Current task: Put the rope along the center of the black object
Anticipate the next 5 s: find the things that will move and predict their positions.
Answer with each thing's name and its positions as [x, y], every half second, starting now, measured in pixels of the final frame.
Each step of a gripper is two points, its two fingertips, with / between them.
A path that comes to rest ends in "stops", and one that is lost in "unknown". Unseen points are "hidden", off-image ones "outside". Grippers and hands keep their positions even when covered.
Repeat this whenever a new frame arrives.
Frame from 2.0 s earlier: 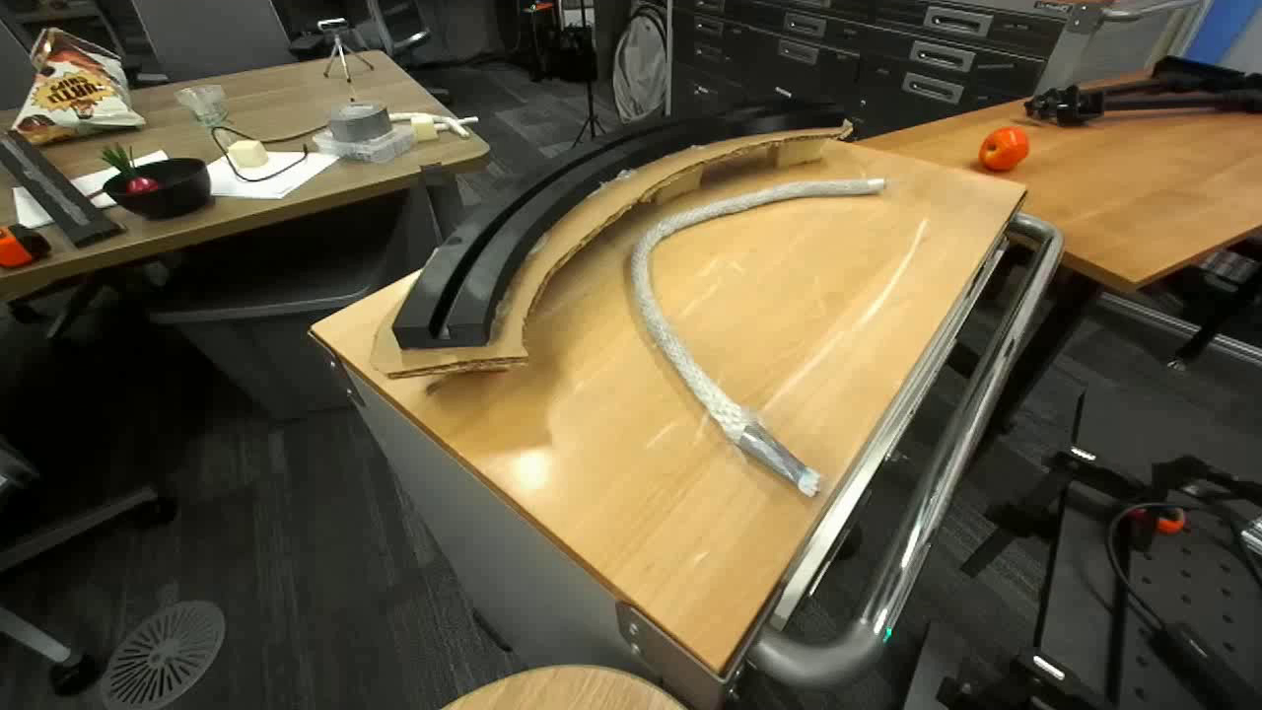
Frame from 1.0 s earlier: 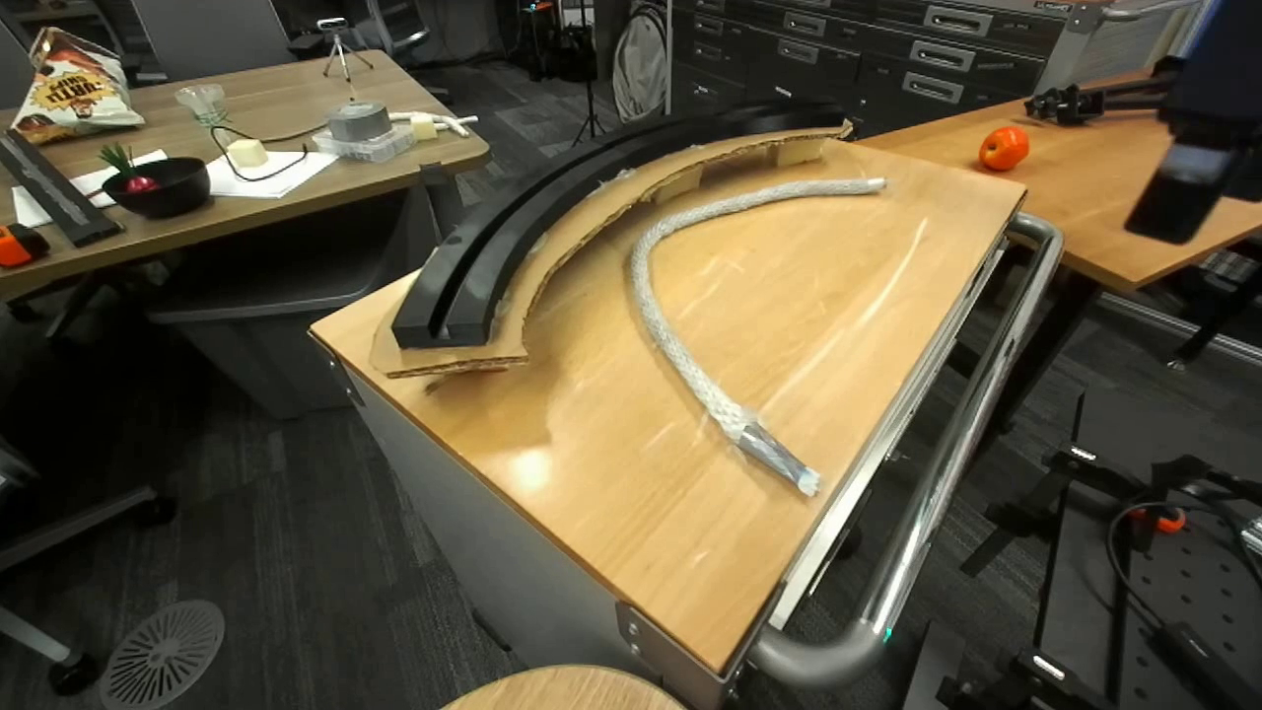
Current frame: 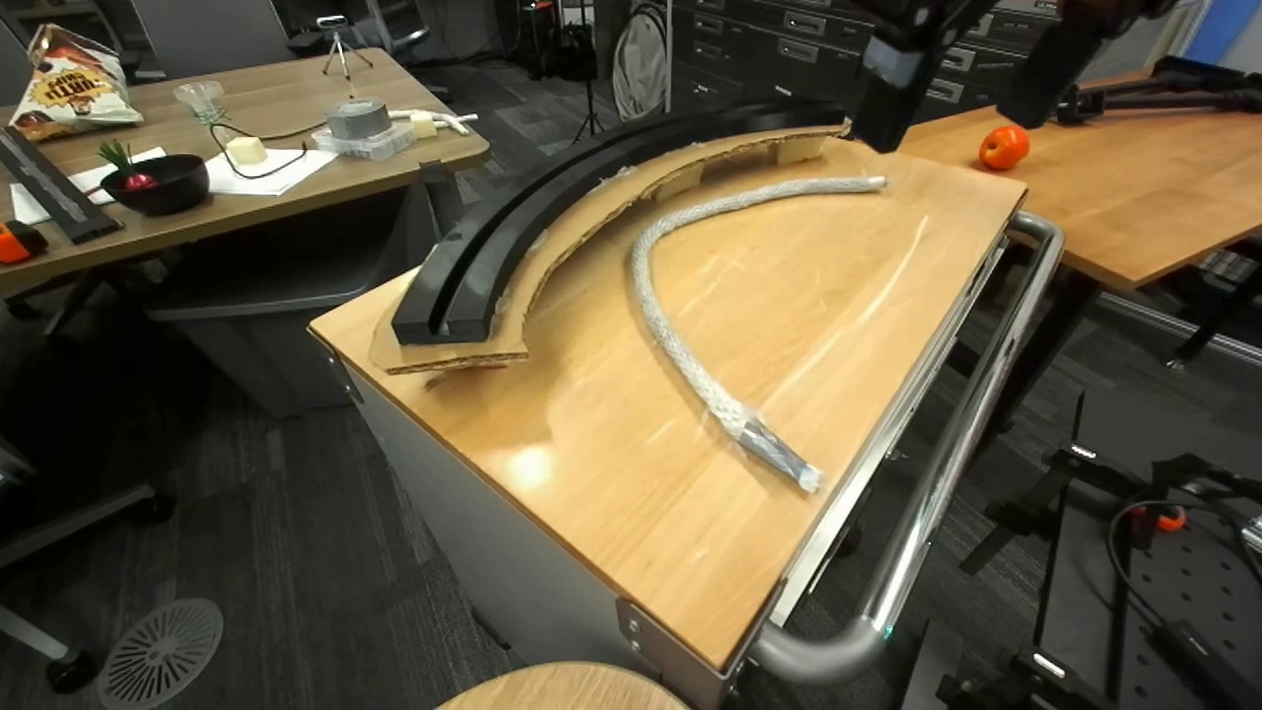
white braided rope: [714, 316] [714, 316] [714, 316] [714, 316] [714, 316] [711, 304] [694, 236] [654, 202] [636, 208] [613, 204] [593, 219]
gripper: [1008, 124]/[875, 146] [897, 216]/[780, 255] [796, 293]/[694, 323] [770, 339]/[677, 371] [744, 375]/[696, 394] [710, 363]/[702, 366] [638, 181]/[627, 181] [573, 107]/[561, 106] [526, 132]/[515, 130] [498, 137]/[488, 135] [461, 201]/[453, 199]

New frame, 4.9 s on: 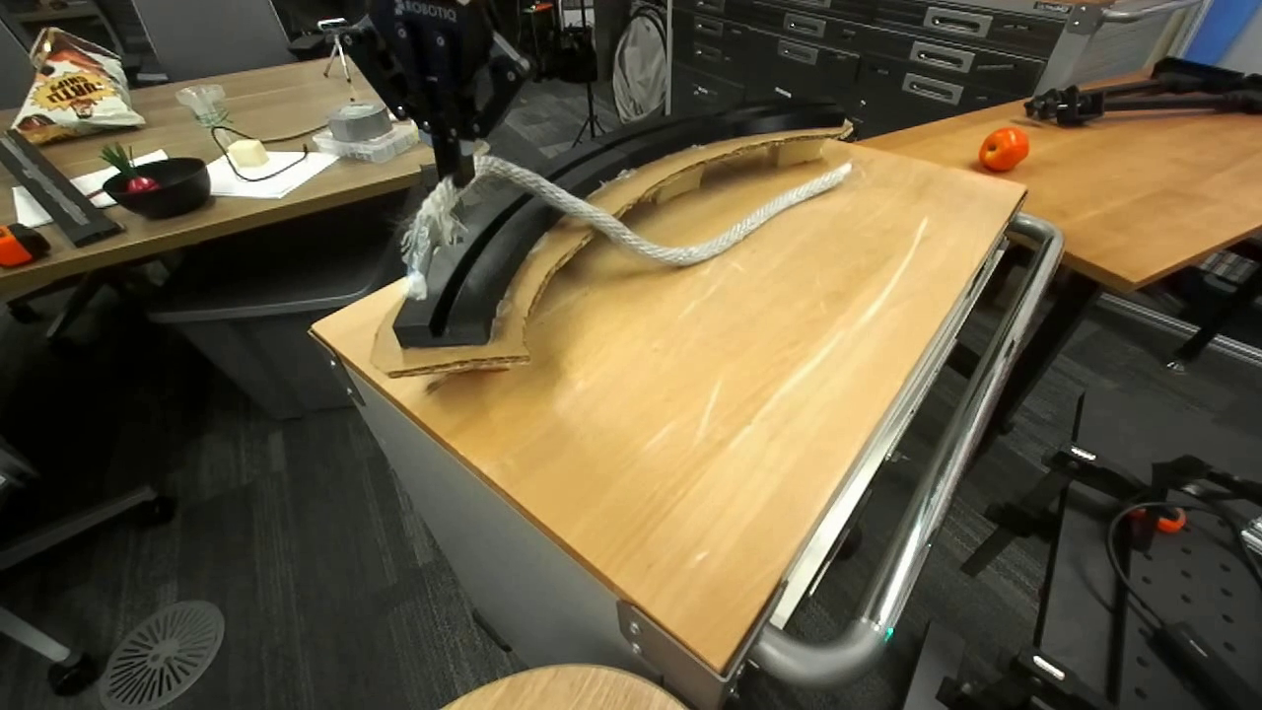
gripper: [462, 183]/[453, 181] [476, 222]/[468, 221] [480, 207]/[471, 205] [486, 238]/[477, 237] [498, 196]/[436, 196] outside outside outside [885, 2]/outside [877, 31]/[790, 17] [887, 131]/[815, 119]

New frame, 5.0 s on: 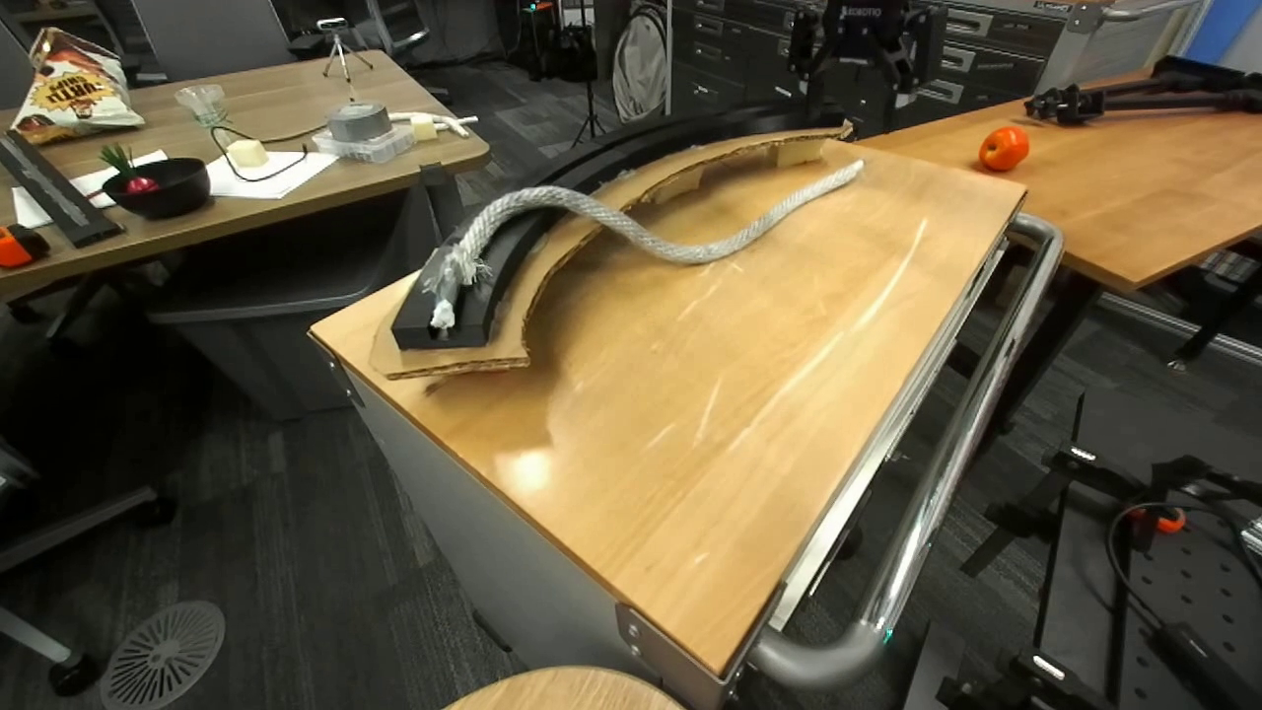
white braided rope: [607, 229] [607, 229] [607, 229] [607, 229] [607, 229] [609, 218] [609, 189] [598, 183] [570, 181] [560, 181] [550, 181]
gripper: [887, 131]/[815, 119] [875, 181]/[821, 168] [858, 198]/[818, 185] [842, 200]/[806, 185] [824, 195]/[817, 192] [809, 160]/[803, 156] [775, 42]/[769, 36] [739, 11]/[733, 4] outside outside outside

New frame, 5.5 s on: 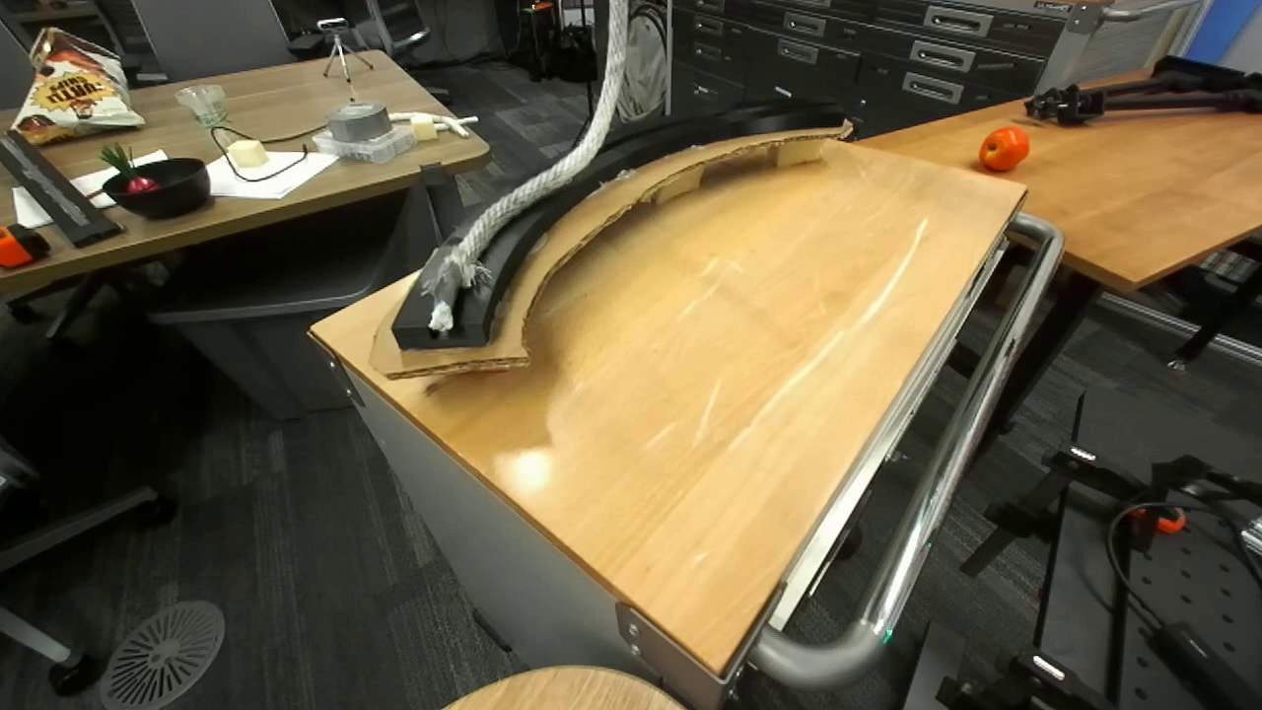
white braided rope: [540, 181] [534, 181] [531, 181] [539, 175] [546, 172] [551, 170] [557, 167] [562, 164] stops

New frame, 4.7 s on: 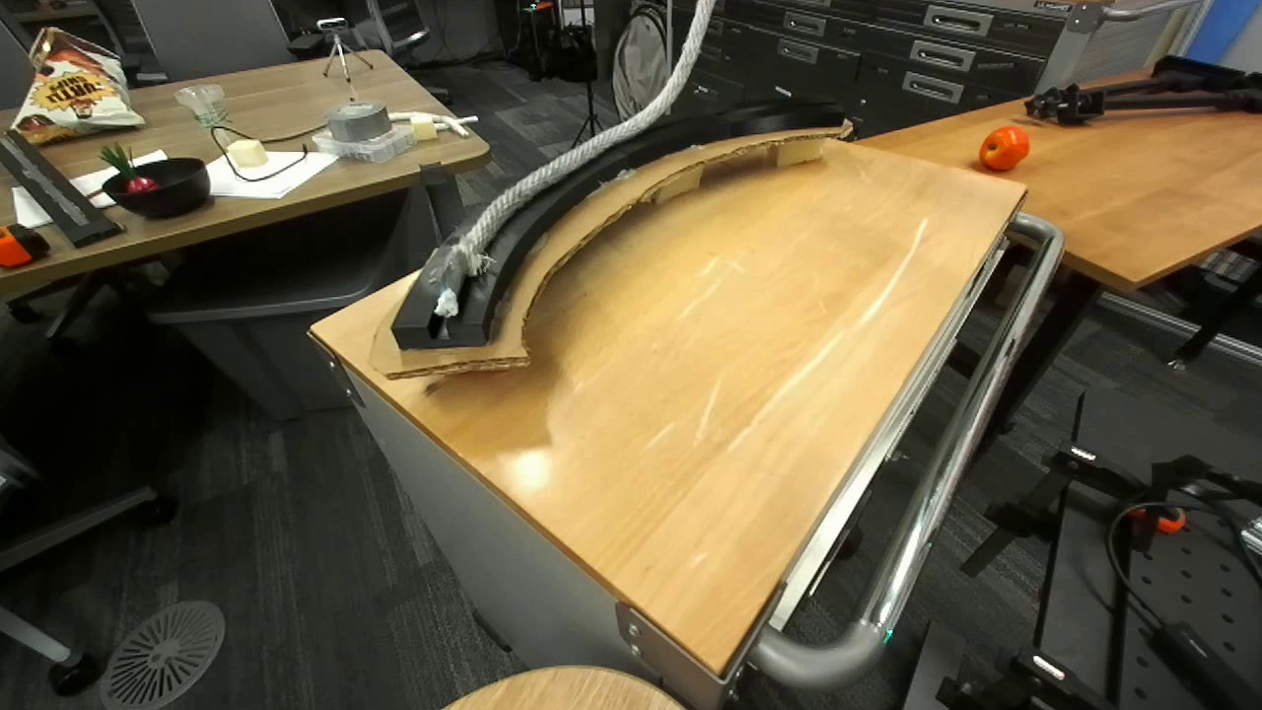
white braided rope: [568, 162] [573, 160] [578, 159] [583, 158] [576, 160] [576, 160] [584, 159] [594, 156] [589, 159] [578, 162] [577, 162]
gripper: outside outside outside [780, 17]/[773, 13] [756, 4]/outside [749, 19]/[742, 15] [766, 38]/[759, 34] [783, 46]/[776, 43] [761, 44]/[755, 40] [735, 51]/[730, 46] [739, 56]/[733, 52]

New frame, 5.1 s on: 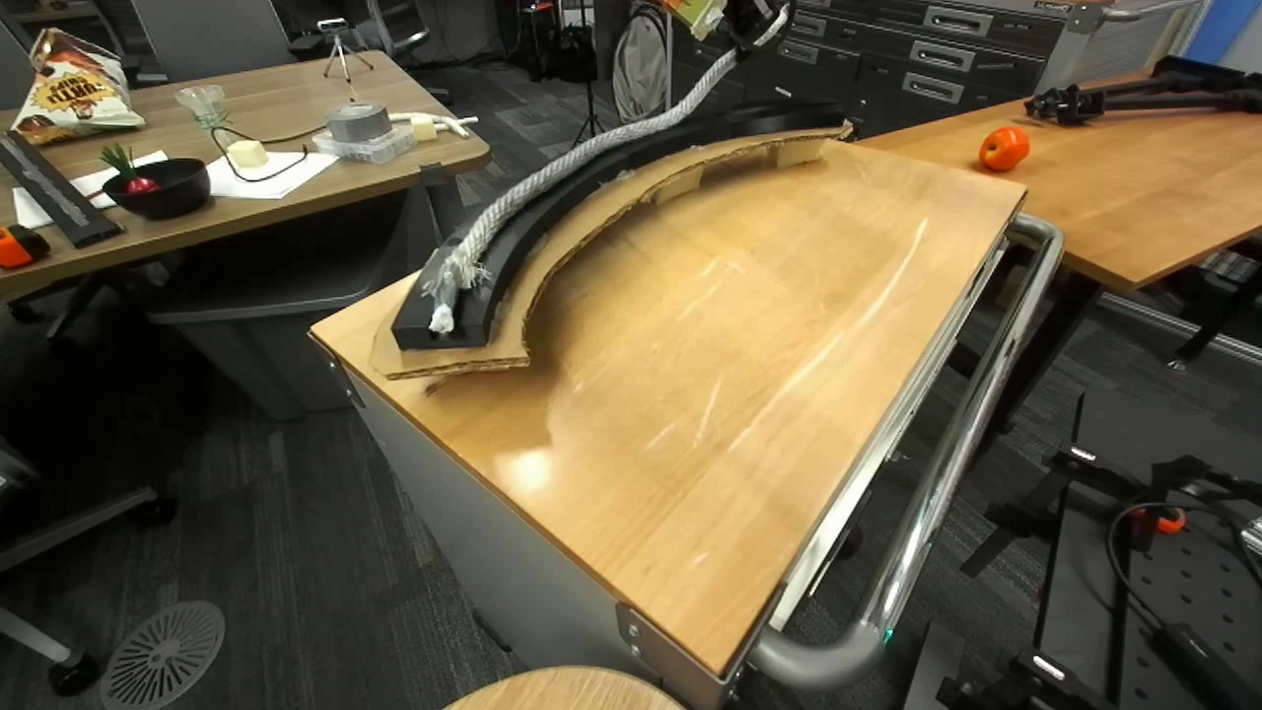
gripper: [743, 58]/[738, 53] [767, 66]/[762, 63] [775, 75]/[770, 72] [774, 82]/[768, 80] [772, 103]/[767, 101] [774, 109]/[769, 106] [765, 104]/[761, 101] [760, 107]/[755, 105] [760, 108]/[751, 103] [769, 102]/[740, 85] [812, 40]/[762, 38]

